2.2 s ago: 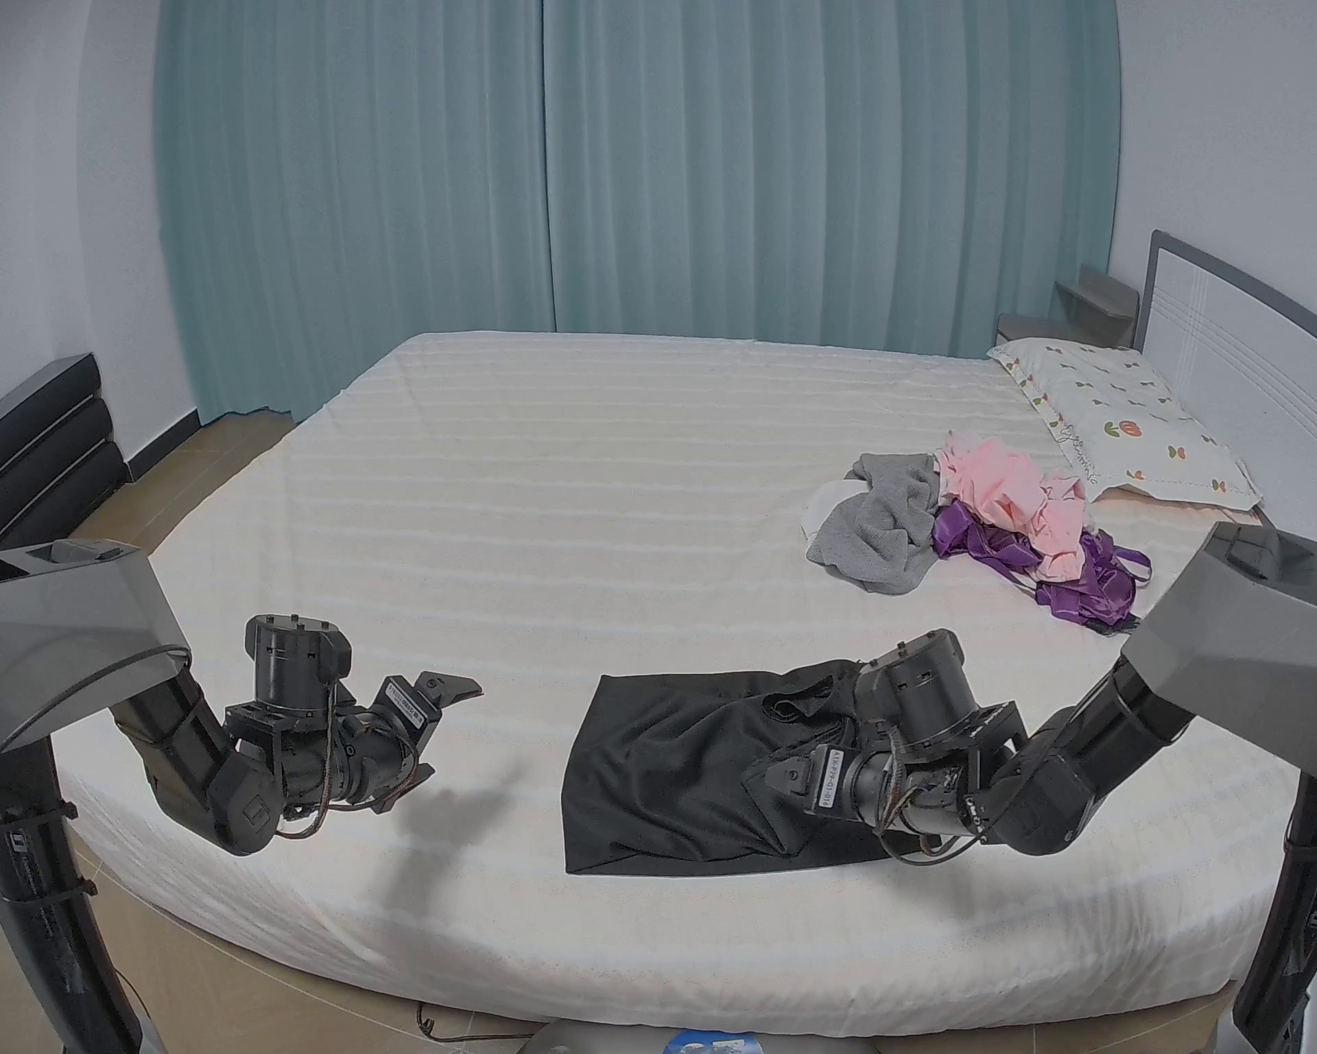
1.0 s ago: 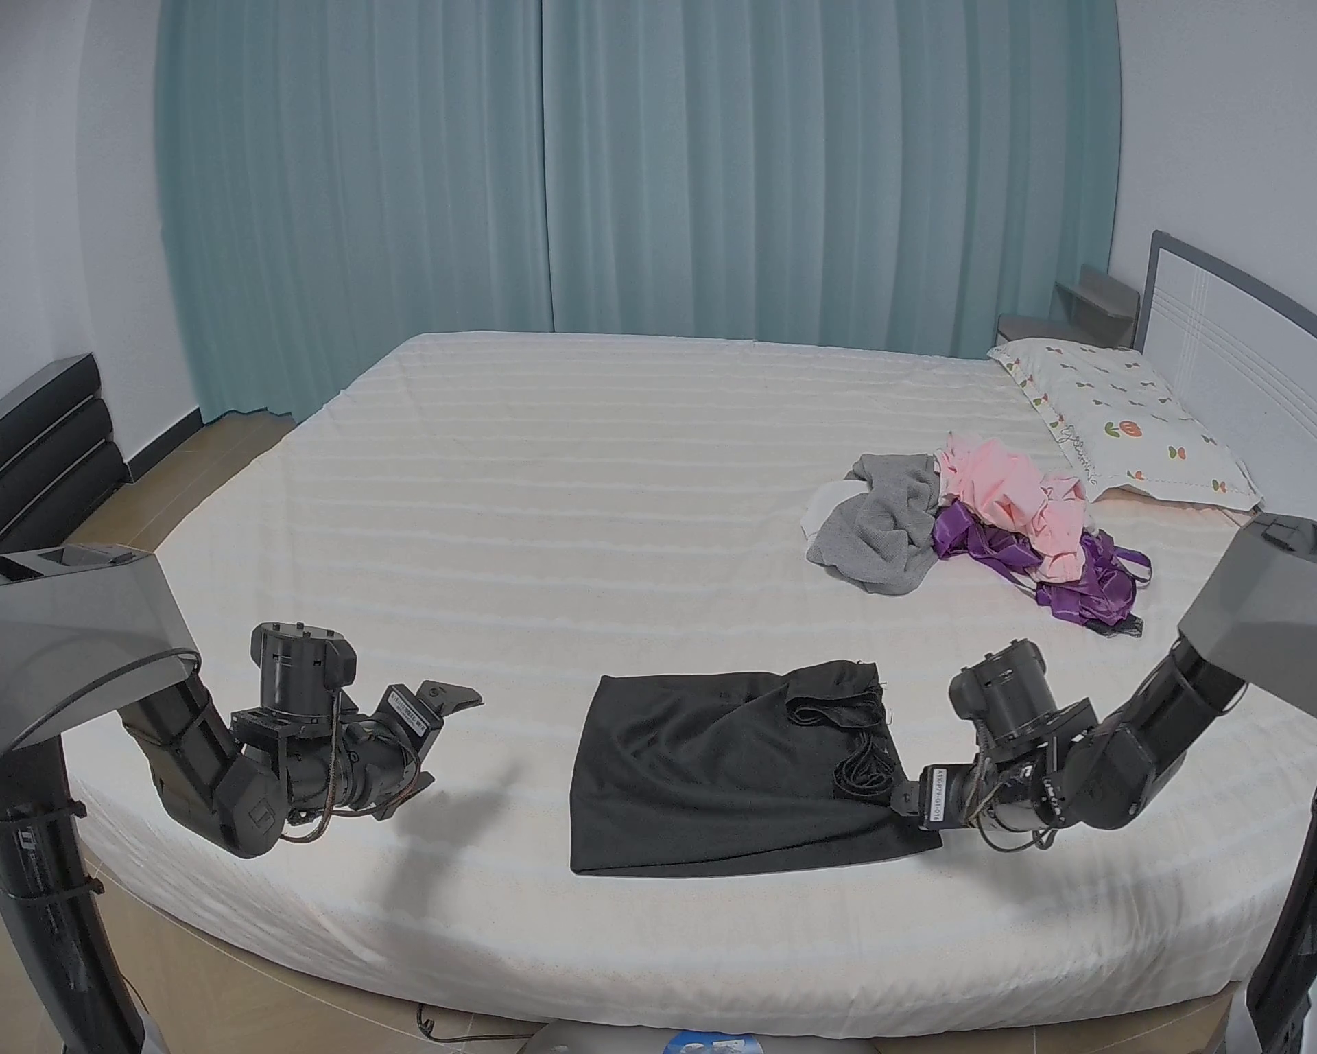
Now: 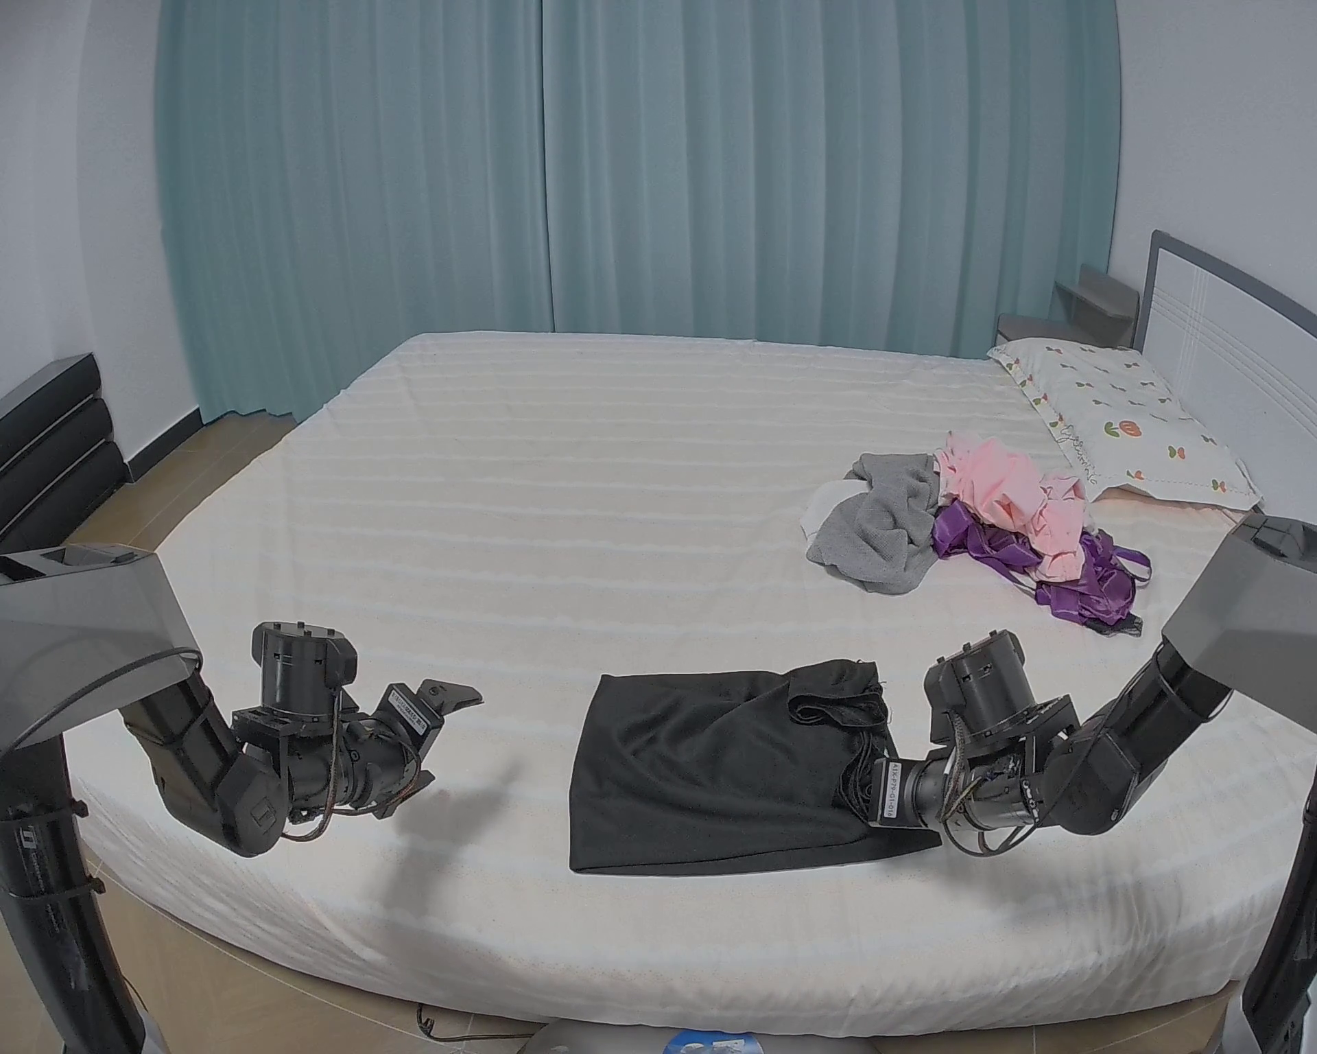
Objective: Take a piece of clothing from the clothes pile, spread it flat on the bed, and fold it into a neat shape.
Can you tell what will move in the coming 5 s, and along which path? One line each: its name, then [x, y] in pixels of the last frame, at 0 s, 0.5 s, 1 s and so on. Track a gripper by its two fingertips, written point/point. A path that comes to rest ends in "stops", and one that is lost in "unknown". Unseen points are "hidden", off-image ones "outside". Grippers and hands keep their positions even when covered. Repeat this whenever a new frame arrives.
robot's left gripper: [431, 771]/[476, 695] [430, 773]/[476, 697] [430, 773]/[475, 697] [431, 773]/[477, 698] [433, 773]/[479, 698] [481, 723]/[545, 662] [558, 691]/[625, 636] [608, 677]/[624, 664] [590, 669]/[594, 666] stops
robot's right gripper: [880, 800]/[886, 800] [927, 810]/[931, 810] [893, 773]/[976, 791] [766, 722]/[851, 763] [767, 670]/[843, 713] [835, 632]/[900, 679] [836, 641]/[900, 687] [835, 645]/[900, 691] [821, 641]/[888, 676] [844, 663]/[860, 671] [873, 656]/[877, 658]

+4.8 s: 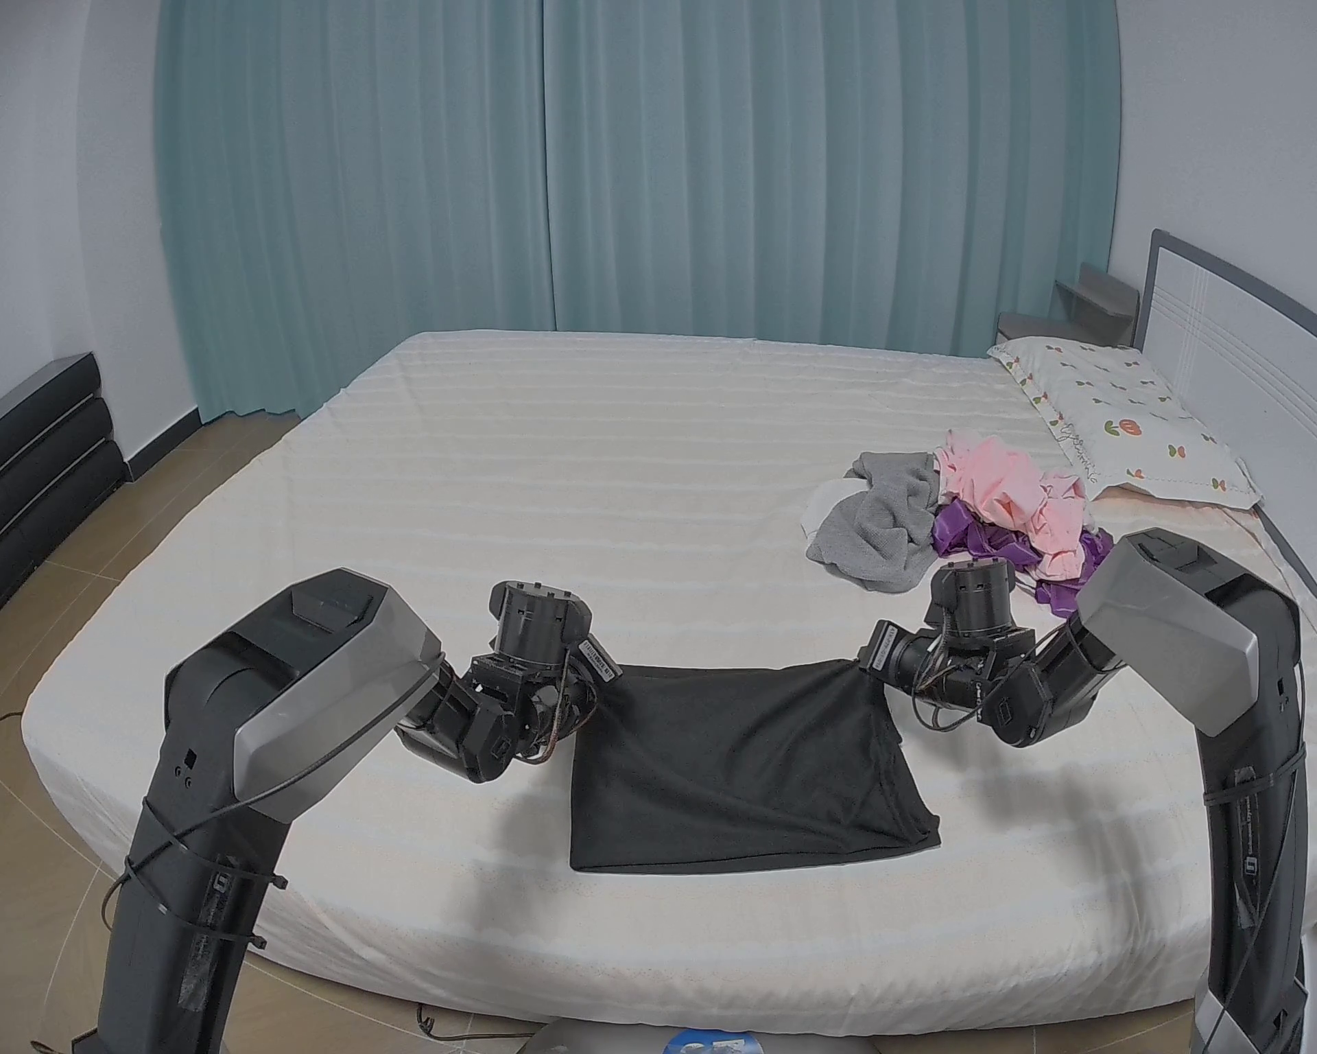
robot's left gripper: [582, 670]/[586, 667] [580, 673]/[589, 666] [529, 704]/[593, 647] [499, 765]/[555, 698] [488, 771]/[542, 702] stops
robot's right gripper: [868, 654]/[871, 656] [868, 665]/[876, 669] [849, 662]/[910, 696] [866, 750]/[922, 776] [892, 795]/[908, 798] [921, 810]/[924, 811] [899, 789]/[956, 796] [859, 679]/[915, 707] [862, 673]/[866, 676] [864, 659]/[867, 661] [874, 671]/[877, 673]

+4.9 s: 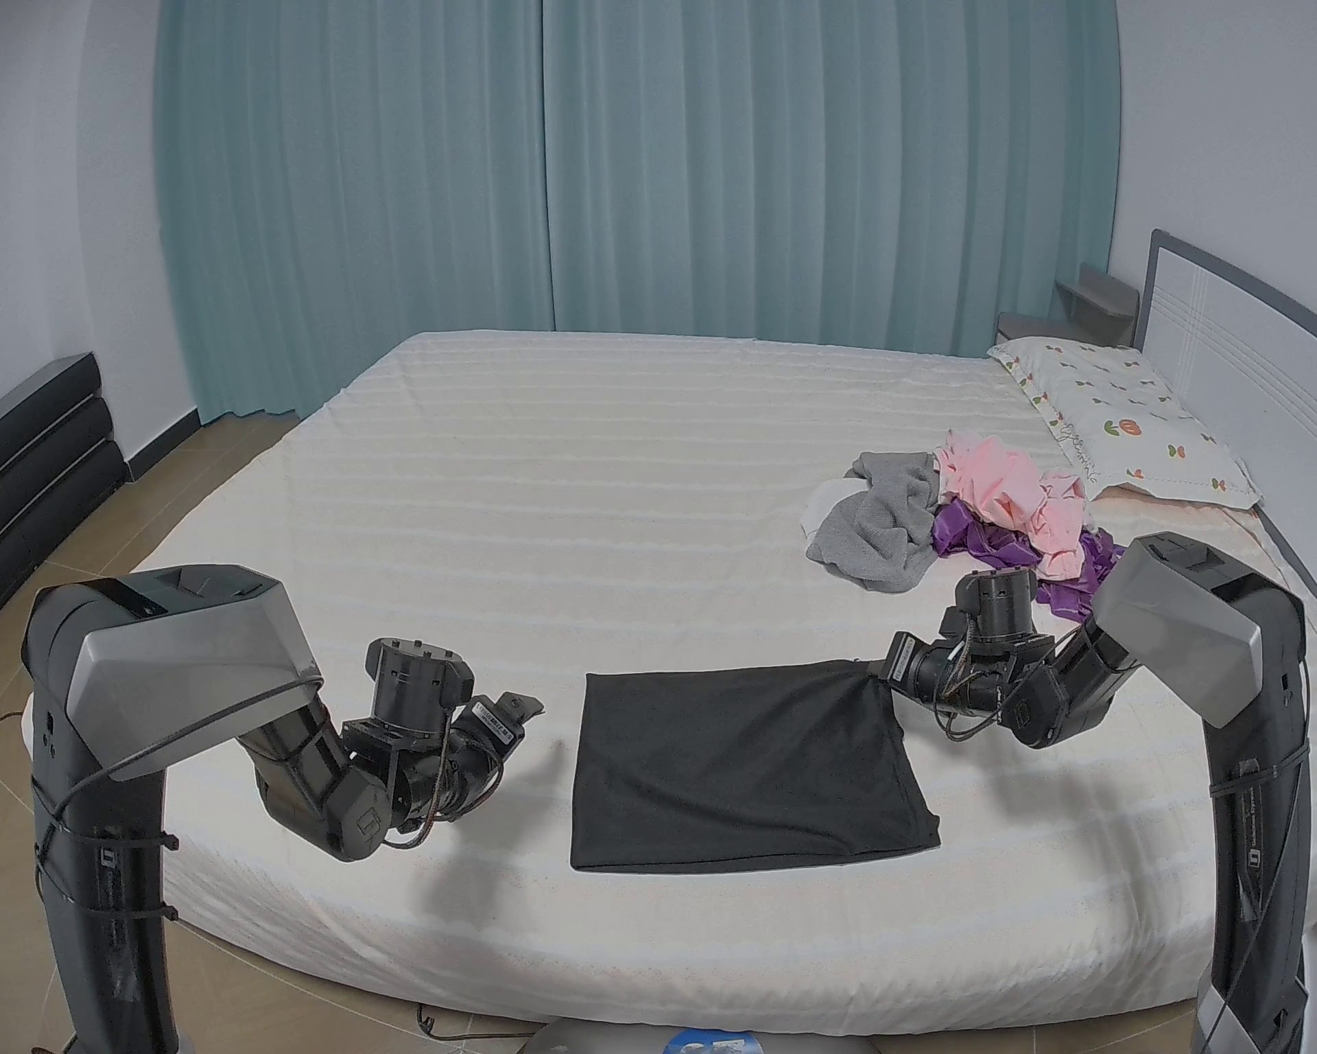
black garment: [745, 770] [745, 770] [745, 770] [747, 770] [750, 770] [750, 770] [740, 763] [726, 752] [700, 744] [667, 749] [663, 753]
robot's left gripper: [481, 774]/[536, 705] [481, 775]/[535, 706] [481, 775]/[535, 706] [481, 775]/[535, 706] [481, 775]/[535, 706] [481, 777]/[535, 708] [481, 779]/[536, 710] [484, 768]/[539, 698] [483, 759]/[537, 687] [480, 740]/[534, 667] [472, 734]/[529, 672]
robot's right gripper: [873, 669]/[876, 671] [864, 663]/[906, 690] [881, 739]/[931, 764] [899, 794]/[914, 798] [928, 804]/[930, 805] [913, 800]/[960, 815] [957, 748]/[992, 796] [957, 758]/[989, 810] [957, 761]/[989, 814] [953, 765]/[983, 820] [947, 775]/[978, 830]

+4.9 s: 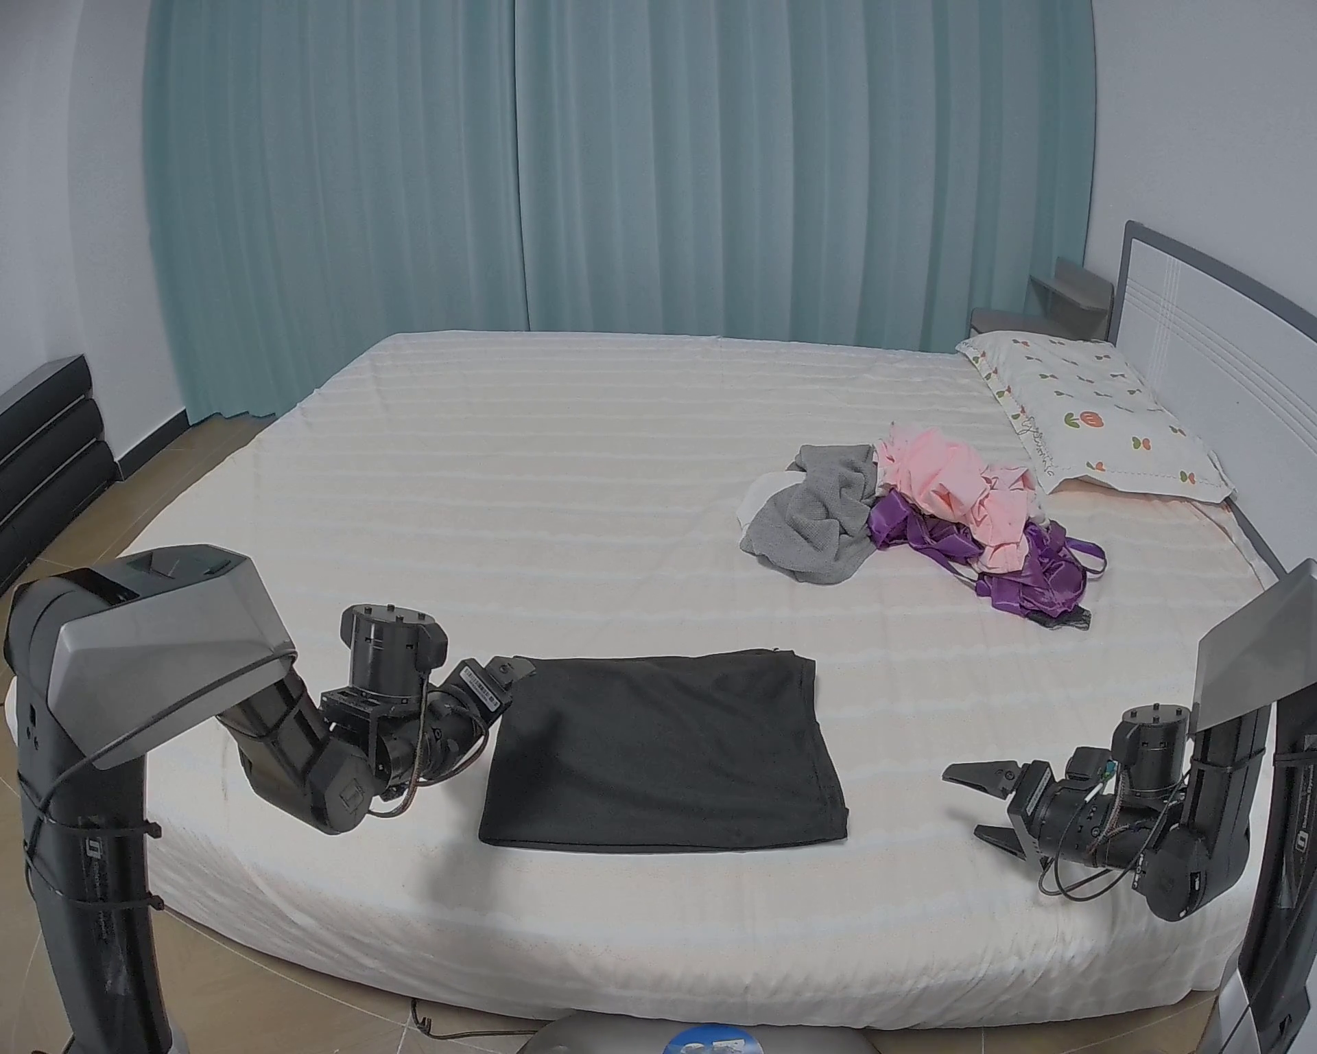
robot's left gripper: [467, 731]/[524, 667] [484, 745]/[544, 689] [497, 747]/[554, 696] [521, 725]/[525, 722] [520, 724]/[524, 720] [512, 721]/[516, 717] [500, 711]/[504, 707] [496, 708]/[499, 704] [495, 711]/[499, 707] [471, 746]/[525, 692] [456, 754]/[508, 690]

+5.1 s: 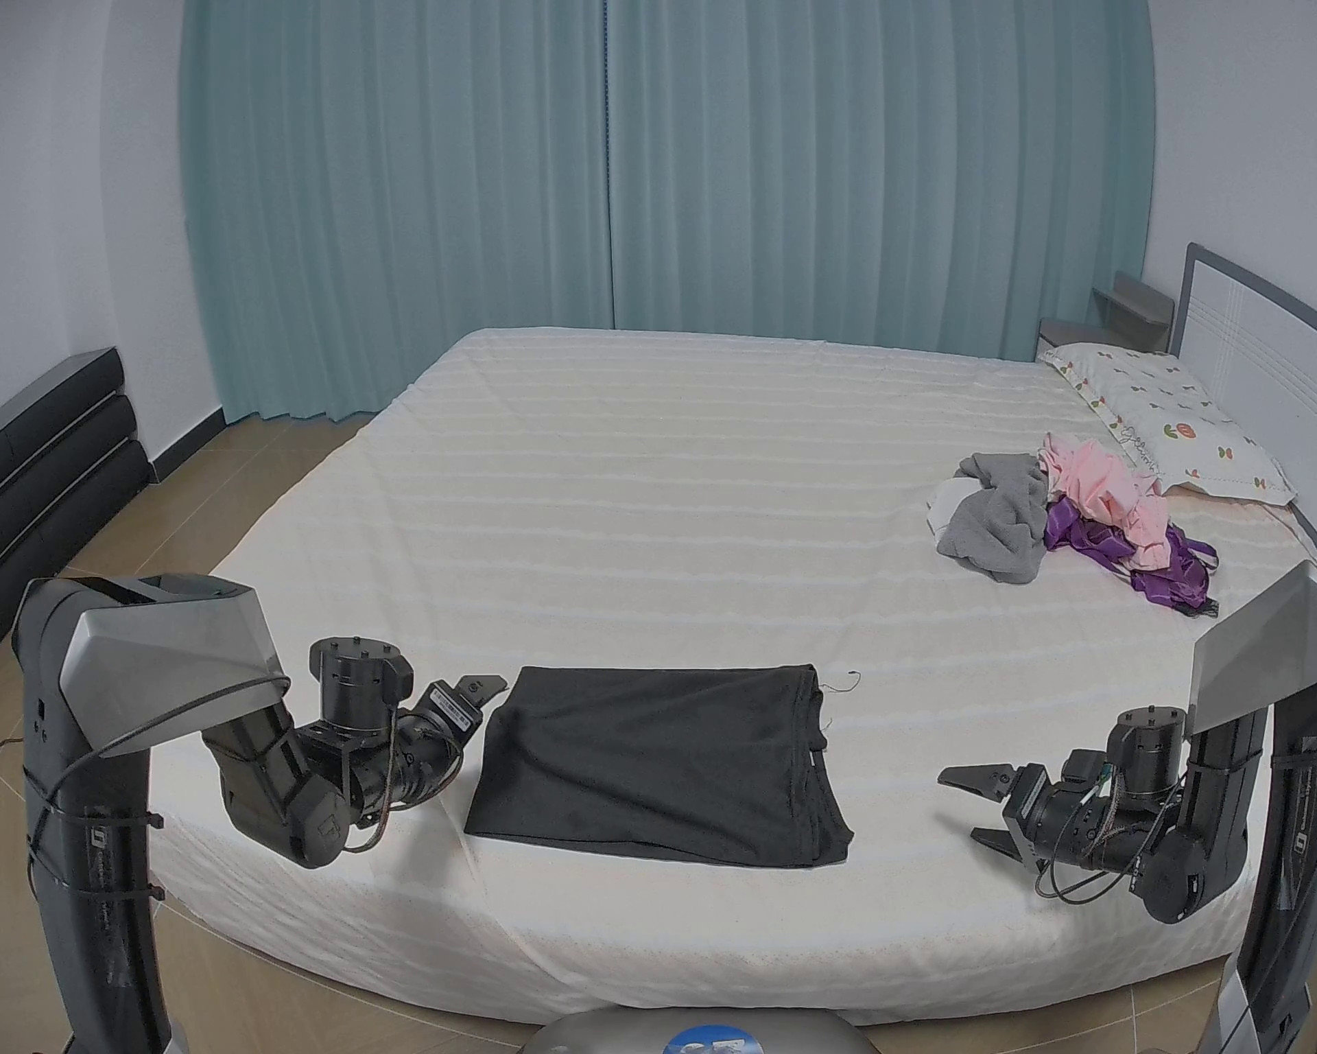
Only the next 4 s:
robot's left gripper: [450, 749]/[499, 682] [387, 662]/[427, 580] [253, 510]/[308, 430] [110, 530]/[158, 465] outside outside outside/[38, 846] [62, 875]/[154, 927] [64, 877]/[156, 928]
robot's right gripper: [946, 776]/[977, 831] [1015, 674]/[1045, 734] [1151, 550]/[1182, 577] [1219, 699]/[1254, 658] [1248, 874]/[1309, 775] outside [1249, 880]/outside [1225, 898]/[1299, 846] [1235, 888]/[1305, 839]

